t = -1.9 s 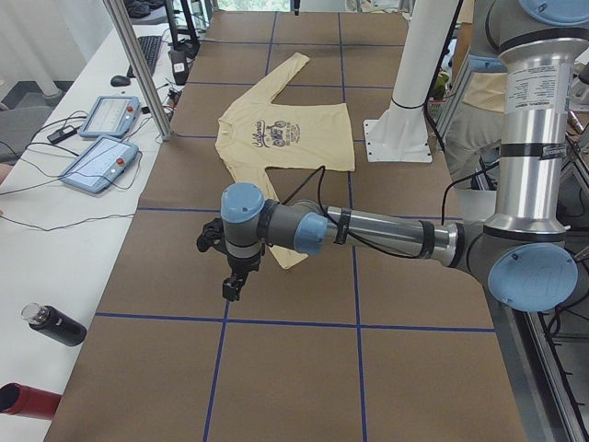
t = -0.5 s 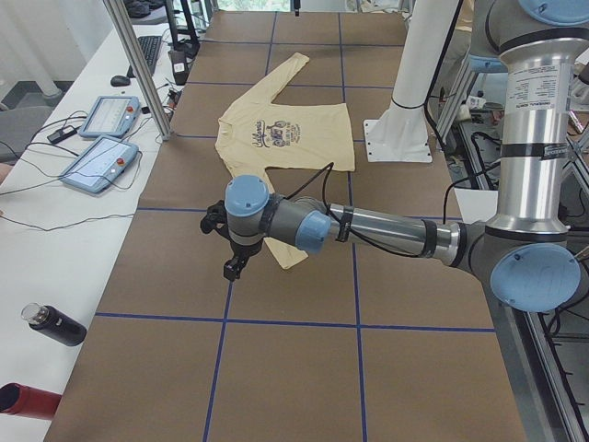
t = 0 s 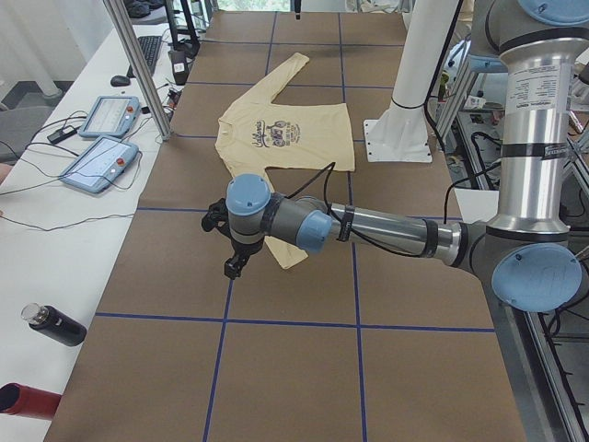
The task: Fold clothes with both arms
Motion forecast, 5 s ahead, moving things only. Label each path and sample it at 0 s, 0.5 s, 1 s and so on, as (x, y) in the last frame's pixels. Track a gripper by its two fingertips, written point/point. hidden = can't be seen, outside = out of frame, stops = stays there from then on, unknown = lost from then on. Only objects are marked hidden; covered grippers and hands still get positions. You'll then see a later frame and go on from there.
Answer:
robot's right gripper: (299, 20)/(300, 13) (299, 29)/(299, 22) (296, 44)/(297, 37) (295, 52)/(296, 45) (296, 53)/(297, 47) (297, 55)/(297, 48) (297, 56)/(298, 50) (297, 56)/(298, 51) (297, 56)/(297, 54) (298, 57)/(298, 57) (296, 51)/(296, 51)

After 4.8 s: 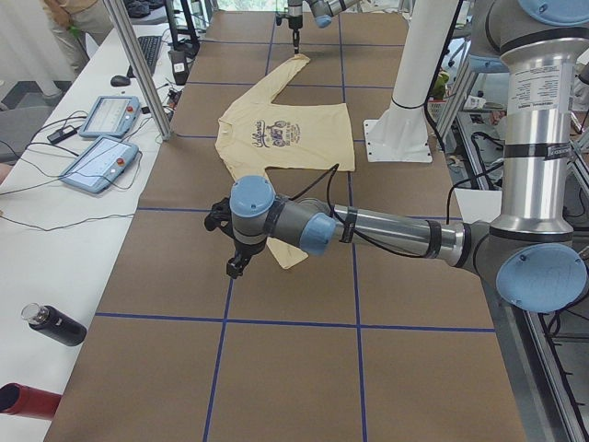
robot's left gripper: (239, 273)/(259, 248) (241, 270)/(261, 245) (239, 258)/(260, 234) (239, 252)/(261, 229) (240, 253)/(261, 229) (240, 255)/(262, 232) (240, 254)/(262, 230) (239, 250)/(262, 228) (246, 247)/(267, 225) (253, 254)/(267, 230) (271, 264)/(281, 240)
robot's right gripper: (298, 54)/(298, 54) (288, 48)/(288, 48) (270, 62)/(270, 62) (256, 88)/(256, 88) (245, 102)/(245, 102) (245, 122)/(245, 122) (246, 141)/(246, 141) (246, 150)/(246, 149) (240, 150)/(246, 145) (237, 133)/(247, 127) (245, 118)/(254, 114)

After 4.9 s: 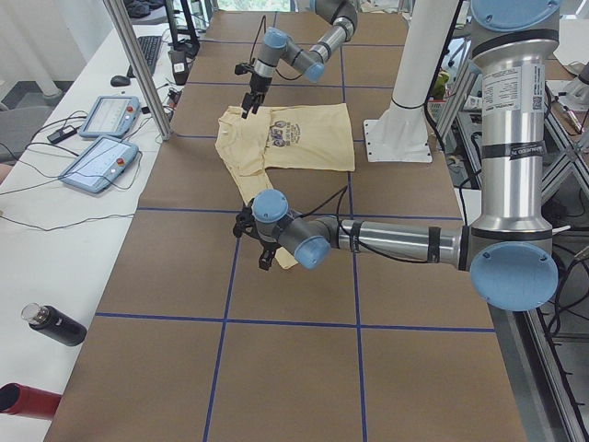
robot's left gripper: (268, 264)/(279, 239) (282, 272)/(291, 248) (287, 273)/(295, 253) (286, 272)/(294, 254) (286, 272)/(293, 256) (286, 271)/(292, 257) (284, 271)/(291, 257) (284, 269)/(290, 258) (286, 262)/(286, 261) (280, 225)/(280, 224) (266, 155)/(266, 155)
robot's right gripper: (244, 119)/(253, 115) (249, 115)/(257, 111) (249, 116)/(258, 112) (251, 117)/(260, 113) (252, 118)/(261, 114) (253, 119)/(262, 115) (254, 120)/(262, 116) (254, 120)/(263, 116) (255, 120)/(264, 116) (262, 105)/(269, 102) (265, 75)/(270, 71)

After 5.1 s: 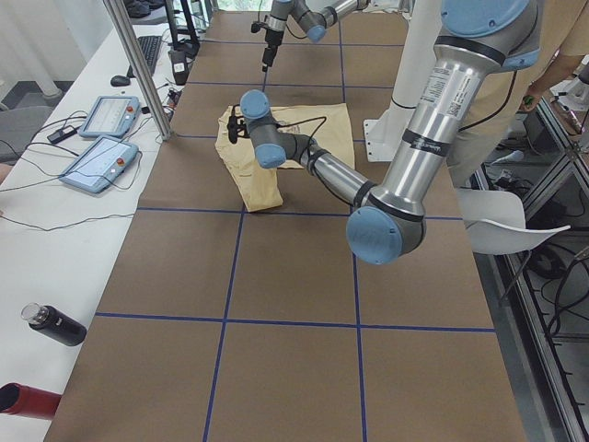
robot's left gripper: (266, 147)/(266, 146) (257, 99)/(257, 99) (246, 81)/(246, 81) (253, 83)/(253, 83) (251, 84)/(251, 83) (257, 87)/(250, 73) (269, 97)/(262, 78) (277, 120)/(274, 99) (271, 140)/(272, 118) stops
robot's right gripper: (265, 72)/(270, 67) (272, 57)/(275, 50) (280, 53)/(281, 46) (284, 53)/(285, 45) (285, 56)/(286, 48) (284, 62)/(287, 57) (293, 82)/(299, 80) (312, 94)/(321, 91) (333, 105)/(342, 100) (340, 108)/(349, 103) (341, 108)/(348, 105)

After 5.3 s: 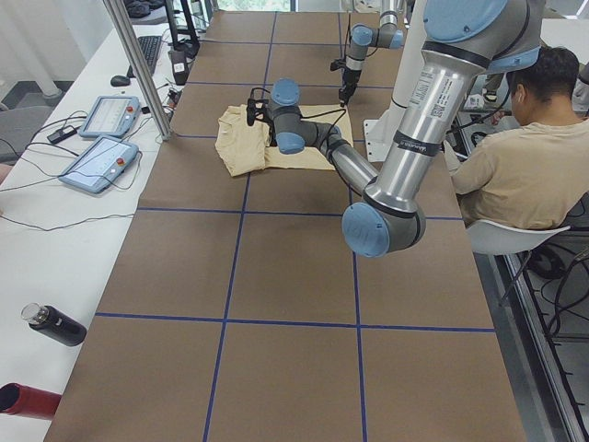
robot's left gripper: (271, 142)/(272, 120) (271, 143)/(272, 121) (271, 143)/(272, 120) (271, 143)/(272, 121) (271, 143)/(271, 121) (272, 146)/(271, 124) (279, 148)/(276, 126) (280, 150)/(276, 129) stops

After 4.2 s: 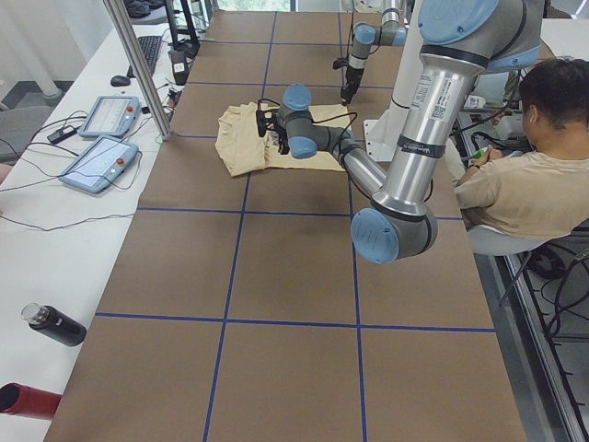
robot's left gripper: (280, 151)/(277, 129) (280, 152)/(277, 130) (293, 151)/(286, 130) (319, 160)/(311, 142) (334, 166)/(326, 149) (349, 168)/(342, 154) (358, 168)/(353, 158) (361, 169)/(356, 160) (360, 170)/(356, 162) (359, 167)/(358, 167) (359, 163)/(359, 163)
robot's right gripper: (344, 106)/(348, 104) (345, 105)/(345, 105) (346, 102)/(346, 102) (353, 98)/(353, 97) stops

